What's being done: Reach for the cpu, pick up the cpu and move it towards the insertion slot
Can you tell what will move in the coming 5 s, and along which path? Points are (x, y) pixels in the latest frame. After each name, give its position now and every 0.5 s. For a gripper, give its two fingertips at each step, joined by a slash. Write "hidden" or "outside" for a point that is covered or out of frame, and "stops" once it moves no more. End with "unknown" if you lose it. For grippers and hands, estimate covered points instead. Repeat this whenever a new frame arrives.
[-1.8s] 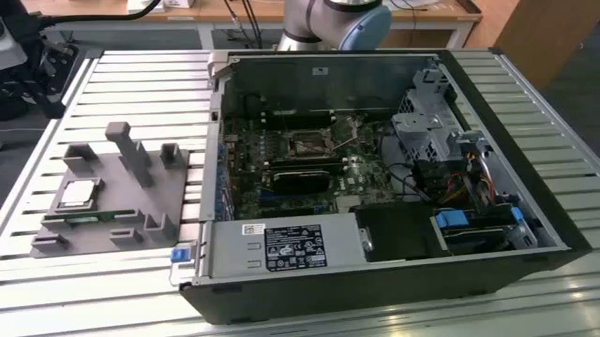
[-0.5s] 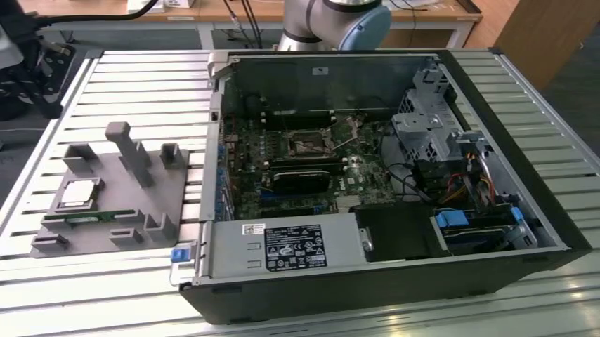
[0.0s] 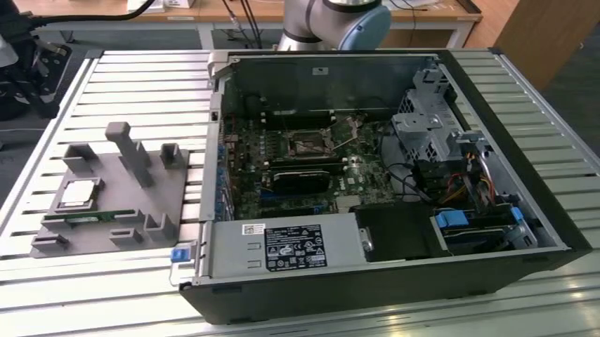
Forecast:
black gripper: (15, 114)/(52, 116) (10, 115)/(47, 116) (7, 116)/(42, 116) (4, 117)/(37, 117) (3, 119)/(36, 118) (3, 120)/(35, 119) (3, 124)/(41, 122) (4, 130)/(51, 126) (2, 135)/(60, 130) (4, 139)/(66, 134) (7, 144)/(70, 139)

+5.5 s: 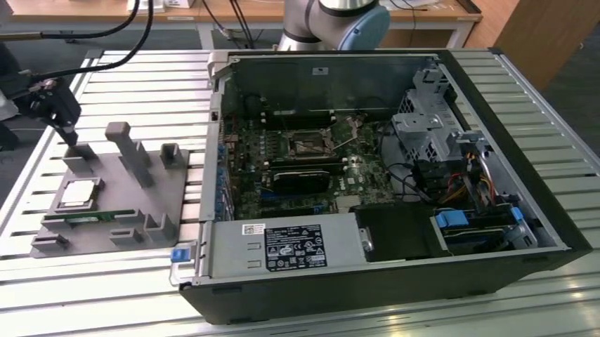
black gripper: (11, 149)/(73, 144) (14, 152)/(75, 147) (16, 154)/(77, 150) (18, 157)/(79, 152) (21, 160)/(81, 155) (23, 162)/(82, 158) (25, 164)/(83, 159) (26, 165)/(85, 161) (28, 167)/(86, 163) stops

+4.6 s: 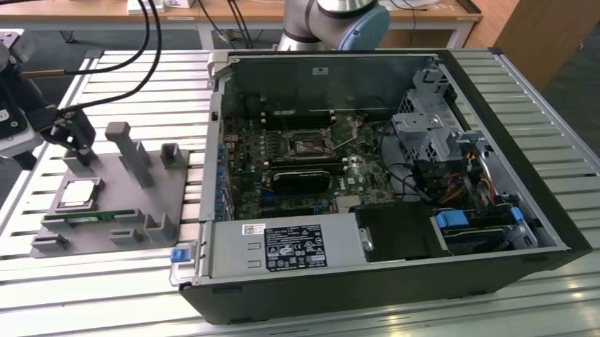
black gripper: (29, 168)/(87, 165) (30, 170)/(88, 167) (32, 172)/(89, 169) (33, 174)/(90, 171) (34, 176)/(91, 172) (36, 179)/(93, 175) (38, 182)/(94, 178) (40, 186)/(95, 181) (43, 189)/(97, 184) (46, 192)/(98, 187) (48, 194)/(99, 189)

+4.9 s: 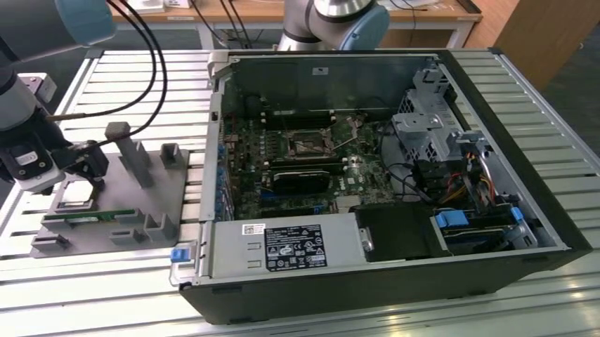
black gripper: (48, 194)/(99, 189) (50, 195)/(99, 190) (52, 196)/(99, 192) stops

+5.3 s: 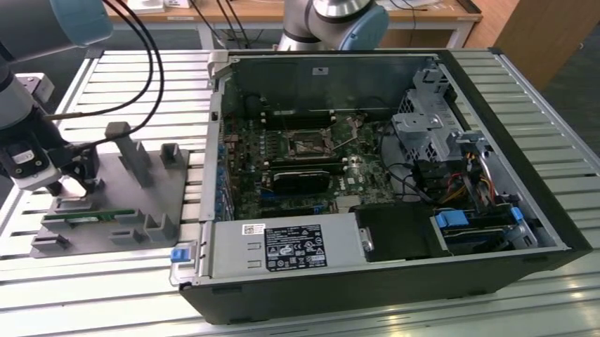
silver square cpu: (71, 186) (69, 184) (67, 182) (67, 182) (66, 181) (65, 180) (63, 179) stops
black gripper: (55, 194)/(90, 189) (53, 191)/(88, 187) (51, 190)/(87, 185) (51, 189)/(87, 185) (50, 189)/(86, 184) (49, 187)/(85, 184) (48, 186)/(84, 182) stops

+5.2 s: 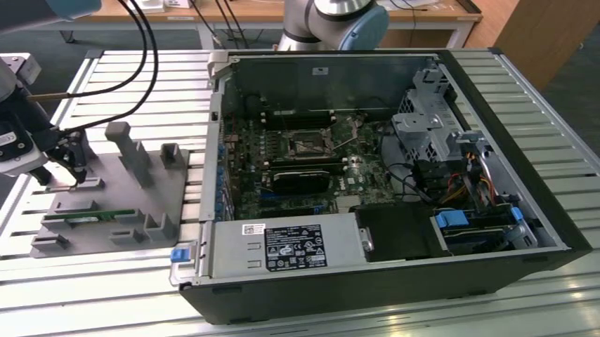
silver square cpu: (61, 175) (60, 174) (59, 172) (58, 171) (57, 170) (55, 168) (53, 166) (51, 164) (48, 161) stops
black gripper: (45, 183)/(82, 180) (44, 182)/(80, 178) (42, 181)/(79, 177) (41, 180)/(78, 176) (40, 178)/(77, 175) (38, 176)/(75, 173) (35, 174)/(73, 171) (33, 172)/(71, 169) (30, 170)/(70, 167) stops

